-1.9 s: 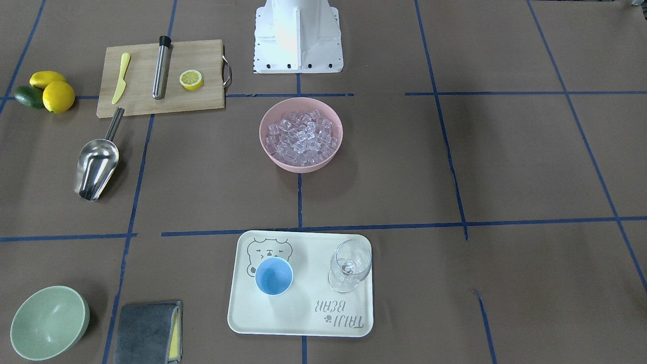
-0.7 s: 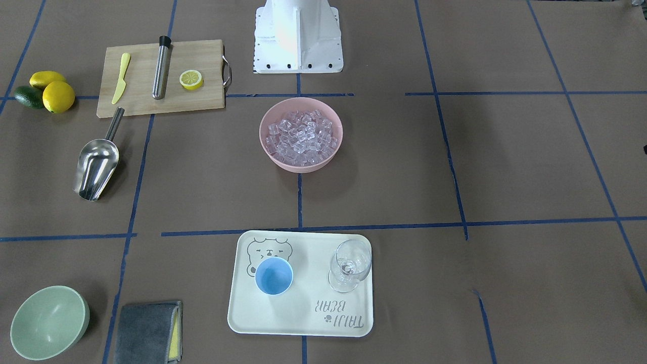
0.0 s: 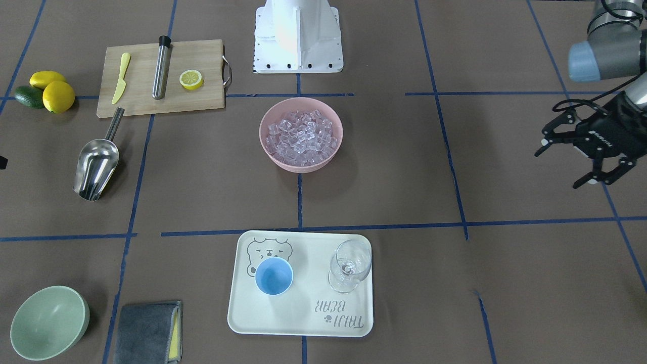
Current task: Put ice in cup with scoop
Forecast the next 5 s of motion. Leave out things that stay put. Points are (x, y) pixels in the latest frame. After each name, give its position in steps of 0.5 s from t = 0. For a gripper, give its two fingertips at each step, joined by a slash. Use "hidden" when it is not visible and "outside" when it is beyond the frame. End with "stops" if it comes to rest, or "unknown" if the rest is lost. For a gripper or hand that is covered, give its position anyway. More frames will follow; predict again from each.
metal scoop: (98, 162) (98, 162) (98, 162) (98, 162) (98, 162) (98, 162) (98, 162) (98, 163) (102, 169) (106, 176) (131, 176)
robot's left gripper: (559, 185)/(526, 156) (458, 174)/(441, 140) (421, 163)/(410, 128) (399, 157)/(390, 122) stops
robot's right gripper: (11, 165)/outside (73, 158)/(33, 158) (121, 144)/(85, 140) (126, 136)/(93, 129) (130, 130)/(97, 124) (132, 130)/(106, 125) (127, 131)/(108, 128) (120, 131)/(113, 130) (111, 138)/(103, 138) (122, 151)/(113, 155) (142, 158)/(132, 163)

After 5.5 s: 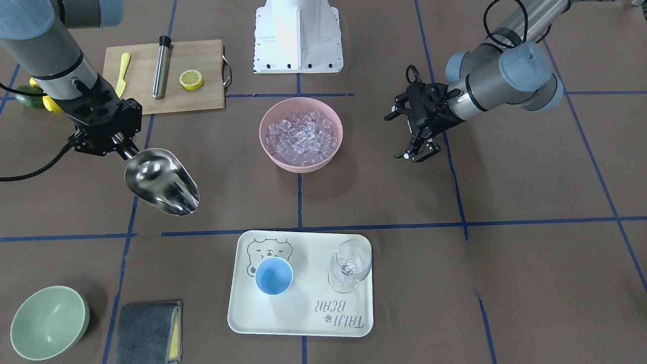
metal scoop: (157, 176) (164, 169) (171, 161) (188, 151) (213, 138) (238, 125) (246, 120) (249, 117) (247, 118) stops
robot's left gripper: (394, 157)/(386, 122) (391, 157)/(383, 122) (379, 155)/(371, 121) (359, 149)/(352, 118) (351, 146)/(345, 116) (344, 152)/(338, 123) (342, 155)/(335, 126) (339, 152)/(333, 123) (339, 152)/(333, 122) (339, 149)/(333, 119) (339, 142)/(335, 111)
robot's right gripper: (136, 148)/(127, 154) (137, 139)/(130, 146) (132, 134)/(124, 141) (156, 120)/(151, 127) (177, 111)/(172, 118) (192, 107)/(189, 114) (205, 104)/(201, 111) (204, 98)/(201, 105) (197, 100)/(195, 107) stops

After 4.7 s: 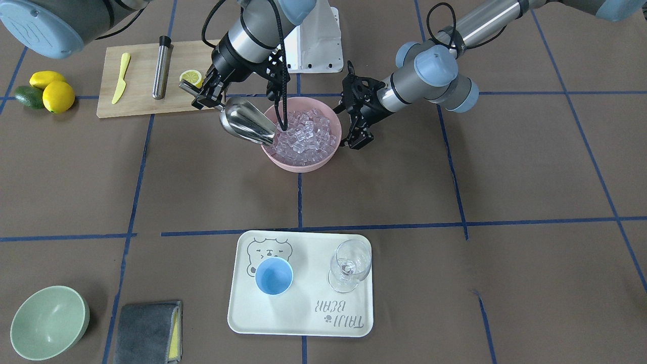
metal scoop: (243, 118) (243, 118) (245, 118) (249, 115) (254, 116) (261, 120) (262, 123) (260, 124) (264, 124) stops
robot's right gripper: (198, 100)/(196, 107) (200, 100)/(198, 107) (200, 99)/(198, 106) (207, 95)/(206, 101) (212, 99)/(212, 105) (220, 105)/(220, 112) (219, 116)/(219, 122) (217, 119)/(217, 125) (223, 121)/(222, 127) (228, 124)/(228, 130) (229, 128)/(229, 134)

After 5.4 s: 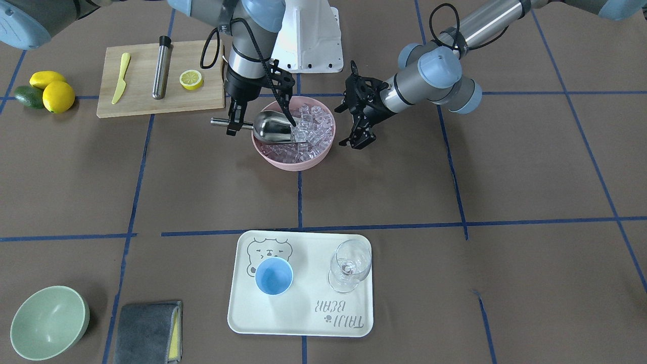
metal scoop: (268, 127) (268, 130) (269, 128) (271, 124) (262, 120) (249, 127) (235, 146) (226, 177) (223, 203) (233, 220) (242, 236)
portion of clear ice cubes: (295, 131) (290, 131) (285, 128) (281, 125) (269, 122) (256, 131) (242, 150) (232, 183) (228, 211) (237, 227) (246, 244)
robot's left gripper: (341, 145)/(337, 114) (341, 145)/(337, 115) (342, 146)/(338, 115) (344, 148)/(339, 117) (375, 164)/(366, 134) (421, 192)/(404, 161) (513, 222)/(480, 193) (613, 222)/(566, 200) outside/(624, 194) outside/(633, 190) outside/(633, 187)
robot's right gripper: (232, 130)/(231, 136) (232, 135)/(231, 141) (232, 133)/(230, 140) (229, 128)/(227, 135) (219, 124)/(216, 132) (214, 127)/(211, 135) (195, 138)/(190, 146) (187, 155)/(179, 162) (193, 173)/(184, 179) (207, 177)/(198, 182) (211, 181)/(202, 185)

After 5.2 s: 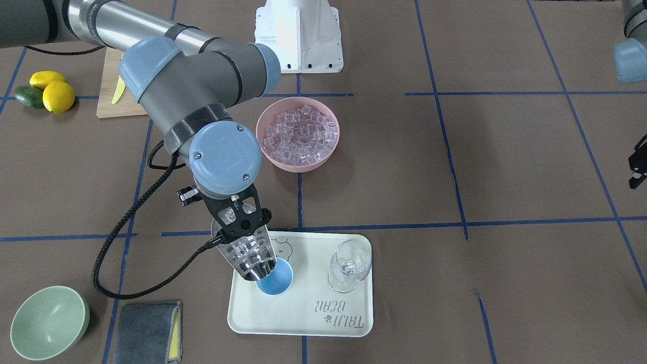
metal scoop: (246, 243) (249, 237) (251, 232) (253, 228) (253, 225) (253, 222) (252, 219) (252, 215) (227, 205) (149, 182) (71, 158)
portion of clear ice cubes: (250, 251) (253, 247) (256, 244) (260, 247) (264, 255) (269, 264) (272, 270) (273, 274) stops
robot's right gripper: (218, 185)/(209, 190) (227, 182)/(218, 187) (232, 174)/(222, 178) (231, 167)/(222, 170) (235, 164)/(226, 167) (237, 161)/(227, 164) (242, 158)/(232, 160) (242, 154)/(232, 157) (213, 140)/(202, 142) (130, 127)/(118, 128) (76, 109)/(65, 109)

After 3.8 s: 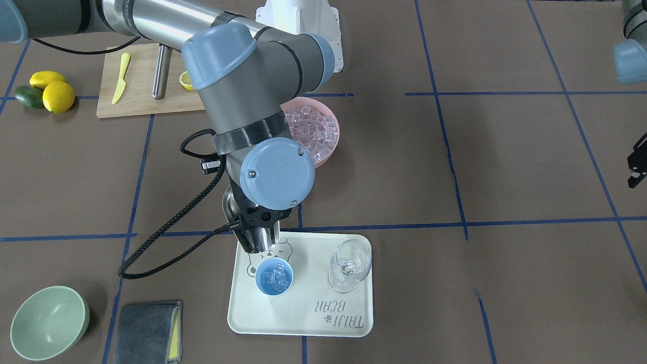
metal scoop: (252, 212) (173, 189) (95, 166) (65, 154) (76, 152) (87, 151) (97, 152) (101, 157) (105, 163) stops
robot's right gripper: (229, 145)/(218, 147) (155, 133)/(143, 134) (87, 110)/(75, 110) (74, 113)/(64, 112) (96, 111)/(87, 110) (99, 114)/(91, 113) (115, 116)/(107, 115) (115, 123)/(106, 123) (117, 127)/(108, 126) (121, 129)/(102, 128) (110, 132)/(69, 128)

